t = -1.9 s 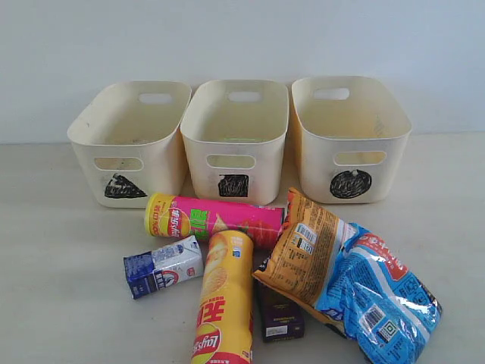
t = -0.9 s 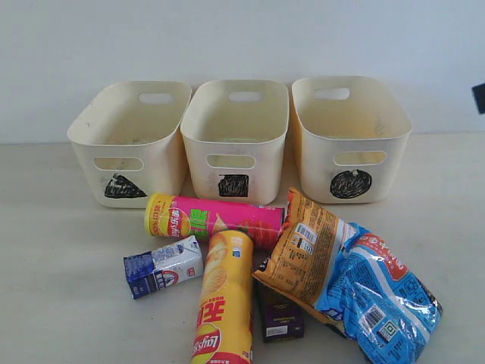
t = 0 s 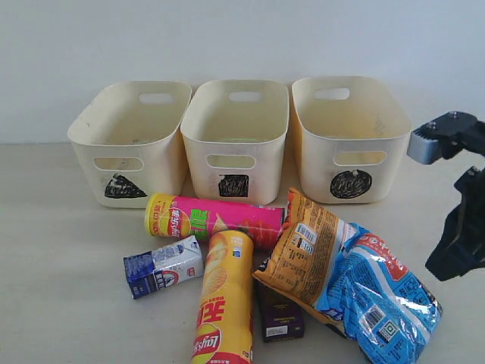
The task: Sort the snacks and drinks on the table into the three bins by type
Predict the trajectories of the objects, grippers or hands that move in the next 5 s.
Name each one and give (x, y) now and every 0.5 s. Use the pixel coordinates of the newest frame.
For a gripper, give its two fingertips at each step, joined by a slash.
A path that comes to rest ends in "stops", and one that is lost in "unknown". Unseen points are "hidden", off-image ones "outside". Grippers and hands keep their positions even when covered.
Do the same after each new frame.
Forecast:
blue snack bag: (379, 293) (384, 298) (389, 302) (396, 303) (397, 155) (371, 61) (349, 112) (343, 133) stops
robot's right gripper: (432, 273)/(432, 273) (375, 335)/(412, 277) (358, 347)/(400, 299) (379, 331)/(391, 310) (385, 192)/(402, 174) (348, 56)/(372, 49) (335, 87)/(365, 79) (331, 79)/(378, 63) (370, 111)/(399, 92) (372, 165)/(400, 166) (320, 208)/(381, 232)

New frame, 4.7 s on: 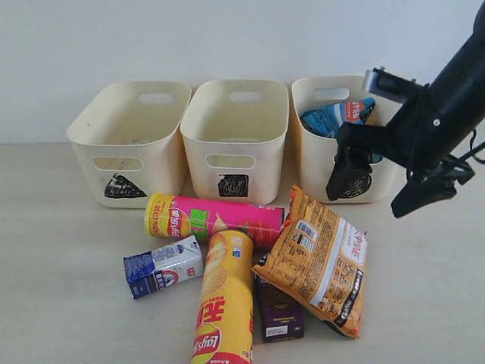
orange snack bag: (316, 262) (316, 262) (316, 262) (324, 260) (344, 255) (360, 226) (356, 98) (362, 64) (349, 108) (343, 123) (340, 127)
robot's right gripper: (331, 194)/(389, 209) (311, 219)/(372, 244) (309, 235)/(368, 262) (302, 237)/(357, 268) (313, 246)/(350, 262) (347, 224)/(366, 229) (341, 78)/(359, 82) (357, 37)/(375, 38) (349, 75)/(374, 76) (339, 57)/(373, 55) (354, 80)/(354, 80)

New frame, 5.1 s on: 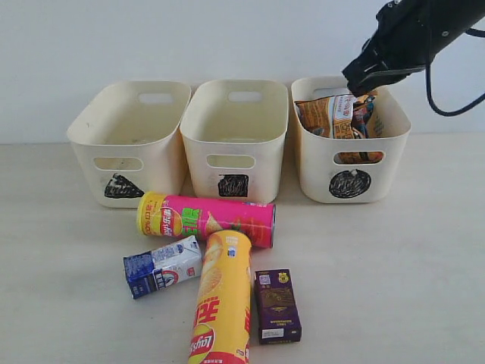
small purple box: (277, 306) (277, 306) (277, 306) (277, 306) (277, 306) (279, 308) (289, 308) (304, 275) (257, 165) (244, 67) (244, 89)
robot's right gripper: (353, 92)/(353, 92) (323, 203)/(323, 203) (304, 275)/(308, 271) (257, 307)/(304, 281) (247, 307)/(295, 287) (257, 323)/(293, 307) (281, 327)/(306, 312) (301, 295)/(325, 277) (246, 177)/(271, 162) (231, 76)/(255, 69) (232, 97)/(253, 90)

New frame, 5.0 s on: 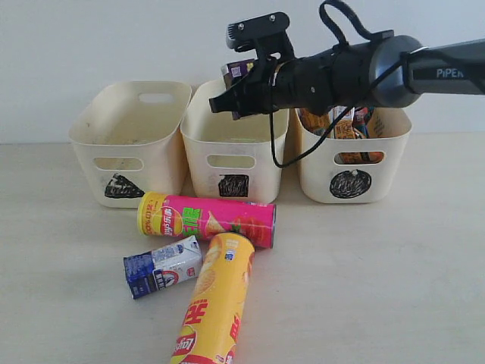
small purple box: (244, 89) (242, 121) (240, 153) (239, 165) (239, 165) hidden hidden hidden (239, 165) stops
blue and white milk carton: (163, 267) (163, 267) (163, 267) (163, 267) (163, 267) (163, 267) (163, 267) (164, 271) (123, 222) (204, 129) (222, 78)
yellow chip can: (215, 305) (215, 305) (215, 305) (215, 305) (215, 305) (215, 305) (215, 305) (225, 306) (226, 306) (221, 305) (214, 304)
robot's right gripper: (232, 97)/(253, 90) (227, 113)/(264, 102) (271, 116)/(284, 109) (137, 206)/(137, 206) (135, 261)/(134, 248) (147, 305)/(138, 254) (156, 302)/(146, 260) (152, 291)/(146, 266) (87, 252)/(88, 224) (185, 129)/(198, 107) (199, 75)/(221, 61)

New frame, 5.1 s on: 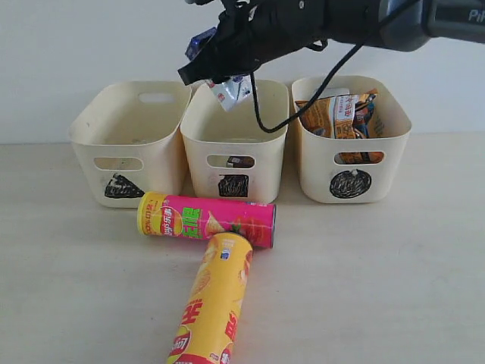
blue and white milk carton: (221, 70) (238, 91) (246, 91) (235, 140) (226, 158) stops
robot's right gripper: (198, 66)/(222, 55) (219, 86)/(242, 79) (229, 85)/(251, 80) (223, 100)/(263, 89) (288, 110)/(288, 110) outside outside outside outside outside outside

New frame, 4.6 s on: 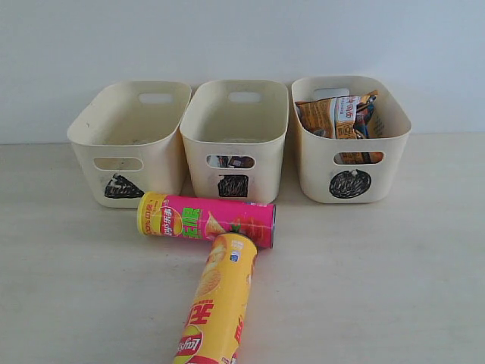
yellow chip can: (219, 305) (219, 305) (219, 305) (219, 305) (219, 305) (219, 305) (219, 305) (219, 305) (219, 305) (219, 305) (208, 303)
robot's left gripper: outside outside outside outside outside outside (118, 229)/(121, 231) (208, 252)/(230, 270) (201, 259)/(269, 297) (195, 293)/(256, 329) (202, 299)/(246, 325)

